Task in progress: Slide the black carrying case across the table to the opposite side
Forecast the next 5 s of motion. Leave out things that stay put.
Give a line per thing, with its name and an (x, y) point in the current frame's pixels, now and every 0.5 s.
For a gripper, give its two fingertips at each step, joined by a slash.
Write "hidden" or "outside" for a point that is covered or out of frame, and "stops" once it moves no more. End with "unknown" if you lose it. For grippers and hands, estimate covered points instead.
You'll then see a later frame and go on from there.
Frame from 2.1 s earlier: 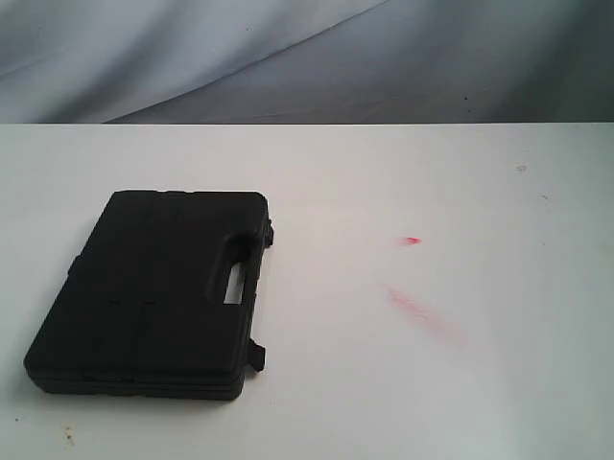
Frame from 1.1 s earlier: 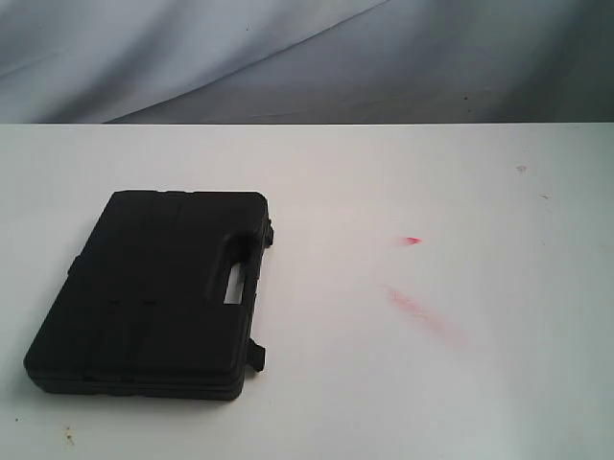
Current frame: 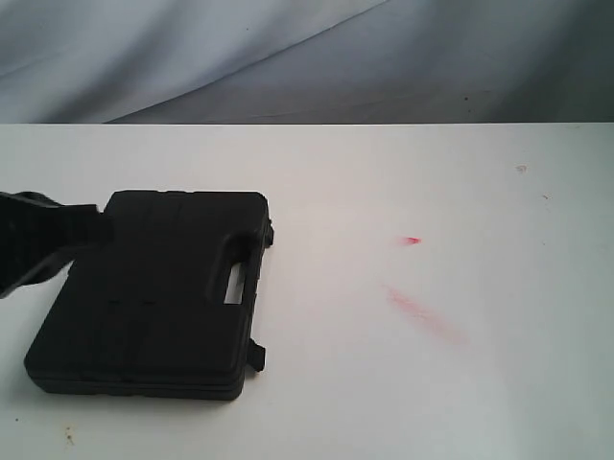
robot's left gripper: (104, 230)/(104, 230) (236, 214)/(236, 214) (260, 233)/(260, 233) (260, 253)/(260, 253) (251, 255)/(267, 255) (251, 245)/(289, 245) (251, 264)/(286, 266) (243, 260)/(276, 263) (249, 277)/(281, 281) (252, 286)/(279, 289) (259, 290)/(271, 291)

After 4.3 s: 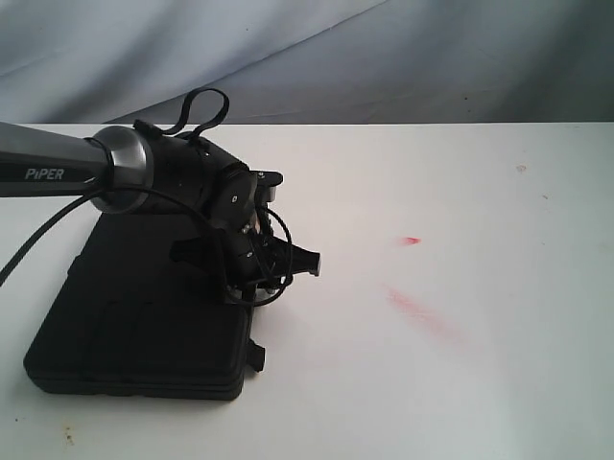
black carrying case: (156, 295) (165, 293) (173, 291) (242, 283) (286, 279) (307, 278) stops
robot's left gripper: (249, 285)/(281, 289) (257, 289)/(270, 290) (272, 288)/(284, 288) (332, 285)/(343, 285) (377, 281)/(389, 280) (395, 278)/(407, 276) (394, 278)/(413, 275) (394, 277)/(431, 271) (389, 273)/(426, 269) (383, 252)/(421, 249) (394, 223)/(434, 222)

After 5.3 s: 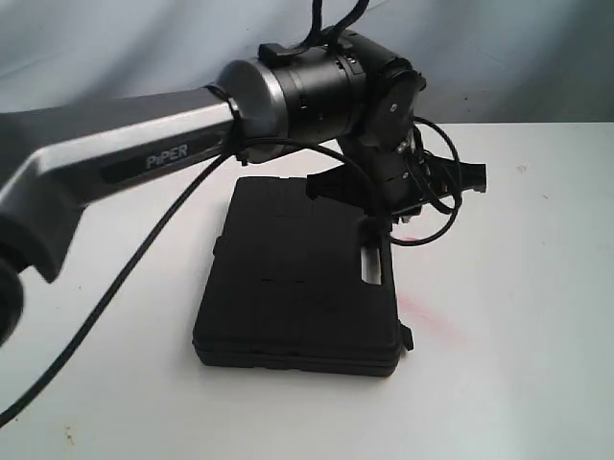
robot's left gripper: (405, 216)/(413, 216) (329, 230)/(329, 230) (204, 259)/(204, 259) (63, 280)/(63, 280) outside outside outside outside outside outside outside

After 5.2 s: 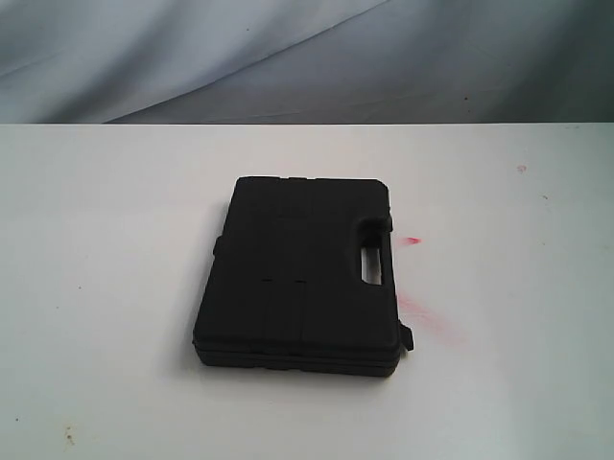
robot's right gripper: outside outside outside outside outside (510, 132)/(510, 132) (436, 149)/(436, 149) (398, 185)/(398, 185) (403, 210)/(403, 210) (383, 212)/(383, 212) (366, 214)/(401, 216)

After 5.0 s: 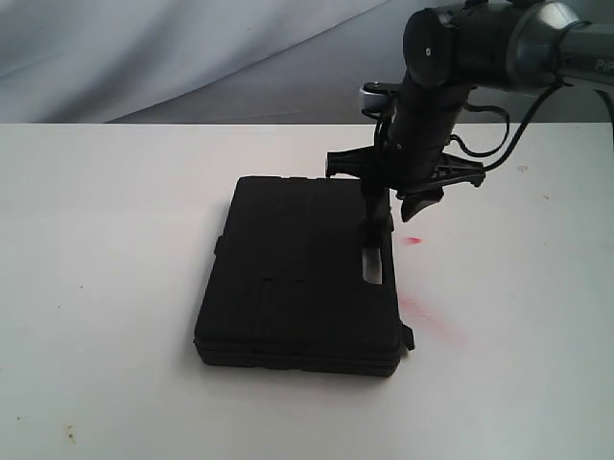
black carrying case: (302, 277) (302, 277) (302, 277) (302, 277) (302, 277) (309, 278) (333, 278) (368, 278) (404, 277) (425, 275) (442, 274)
robot's right gripper: (366, 214)/(401, 216) (368, 236)/(399, 240) (367, 258)/(397, 260) (372, 261)/(392, 263) (375, 262)/(387, 263) (378, 260)/(390, 261) (392, 258)/(404, 258) (438, 264)/(450, 265) (464, 260)/(476, 260) (483, 258)/(495, 258) (497, 256)/(510, 257)

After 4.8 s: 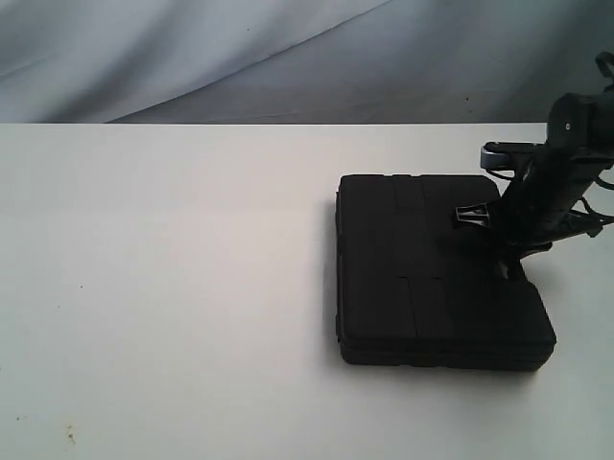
black carrying case: (437, 274) (449, 273) (455, 273) stops
robot's right gripper: (493, 257)/(505, 257) (504, 256)/(516, 257) (509, 257)/(521, 257) (504, 250)/(536, 251) (521, 214)/(556, 215) (546, 203)/(585, 206) (581, 200)/outside outside outside outside outside

